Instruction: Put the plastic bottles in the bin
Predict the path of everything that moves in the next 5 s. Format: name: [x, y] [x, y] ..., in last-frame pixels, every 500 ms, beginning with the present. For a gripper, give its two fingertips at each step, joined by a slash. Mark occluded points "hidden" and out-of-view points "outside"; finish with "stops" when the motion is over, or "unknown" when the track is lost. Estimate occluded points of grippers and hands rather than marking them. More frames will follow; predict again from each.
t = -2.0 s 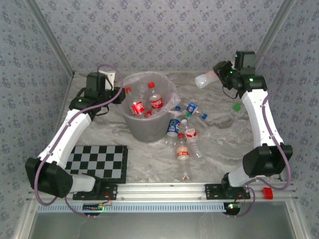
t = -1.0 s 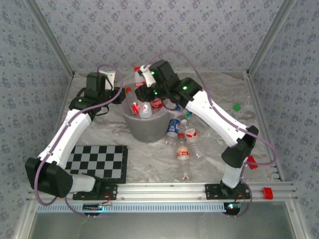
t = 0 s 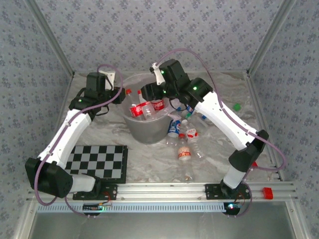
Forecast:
clear bottle with red cap and red label: [147, 107] [143, 106] [143, 108] [143, 110] stops
small bottle with blue label and blue cap: [193, 109] hidden hidden hidden [193, 109] [193, 109] [193, 109] [196, 109] [205, 106] [206, 92] [165, 81]
robot's right gripper: [144, 92]/[156, 88] [141, 103]/[148, 100] [135, 112]/[141, 110] [135, 97]/[145, 93] [165, 91]/[179, 87] [201, 110]/[218, 112] [194, 103]/[207, 104] [188, 106]/[200, 107] [196, 106]/[204, 107] [210, 89]/[218, 92] [161, 76]/[167, 75]

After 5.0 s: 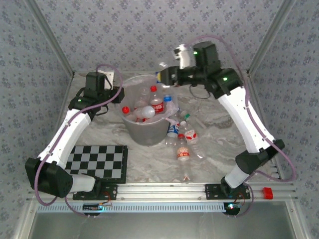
clear bottle with green neck band: [194, 123] [194, 123] [194, 123] [194, 123] [194, 123] [194, 123] [194, 123] [196, 122] [205, 121] [215, 124] [213, 124]
robot's right gripper: [160, 76]/[166, 75] [141, 108]/[148, 105] [142, 111]/[153, 106] [146, 107]/[155, 103] [169, 98]/[182, 92] [196, 118]/[209, 118] [194, 131]/[208, 130] [192, 120]/[205, 120] [203, 119]/[213, 120] [213, 115]/[226, 119] [205, 118]/[215, 119]

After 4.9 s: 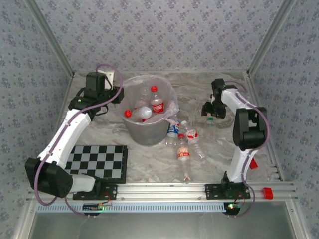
clear bottle with green neck band: [213, 124] [214, 124] [191, 108] [169, 92] [147, 86] [134, 92] [136, 96] stops
robot's right gripper: [205, 116]/[216, 118] [209, 117]/[215, 118] [215, 88]/[221, 89] [184, 65]/[189, 64] [137, 73]/[142, 69] [132, 78]/[138, 74] [134, 76]/[143, 68] [136, 82]/[136, 82] [137, 95]/[137, 95] [161, 85]/[171, 81] [188, 119]/[204, 120]

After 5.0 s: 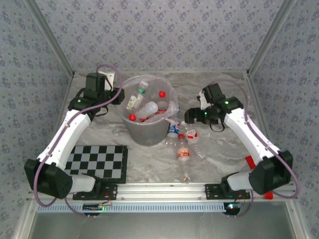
white-capped bottle with red and white label: [194, 140] [196, 140] [199, 138] [199, 97] [167, 81] [155, 92] stops
red-capped bottle with orange label: [183, 157] [185, 158] [187, 158] [190, 157] stops
robot's right gripper: [188, 119]/[204, 120] [184, 133]/[198, 133] [190, 132]/[200, 132] [196, 87]/[205, 88] [155, 59]/[162, 57] [146, 87]/[154, 84] [142, 91]/[150, 89] [143, 94]/[158, 89] [152, 90]/[161, 87] [149, 91]/[158, 88] [179, 78]/[198, 76]

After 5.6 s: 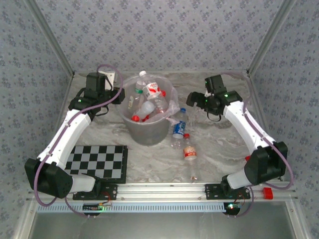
water bottle with blue label and blue cap: [179, 128] [179, 128] [179, 128] [182, 127] [185, 111] [189, 84] [167, 87] [138, 97] [134, 99] [133, 97] [132, 96]
red-capped bottle with orange label: [190, 157] [190, 157] [190, 157] [192, 157] [191, 158] [188, 158] [184, 158] [181, 158] [181, 158] [183, 158] [185, 158]
robot's right gripper: [190, 102]/[207, 108] [181, 110]/[197, 116] [176, 112]/[189, 119] [182, 113]/[190, 118] [199, 99]/[204, 104] [209, 60]/[215, 63] [146, 55]/[152, 53] [133, 81]/[137, 80] [131, 84]/[143, 81] [143, 68]/[153, 66] [141, 80]/[152, 78]

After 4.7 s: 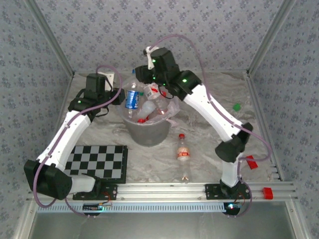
red-capped bottle with orange label: [183, 158] [184, 158] [182, 158] [182, 158] [185, 157] [189, 153] [193, 149] [192, 138] [171, 104] [154, 88] [142, 101]
robot's right gripper: [138, 71]/[146, 69] [164, 78]/[177, 77] [192, 123]/[204, 126] [175, 142]/[189, 145] [187, 133]/[194, 136] [183, 136]/[196, 140] [180, 147]/[190, 149] [197, 120]/[205, 122] [201, 55]/[210, 57] [140, 83]/[148, 80] [133, 92]/[141, 88]

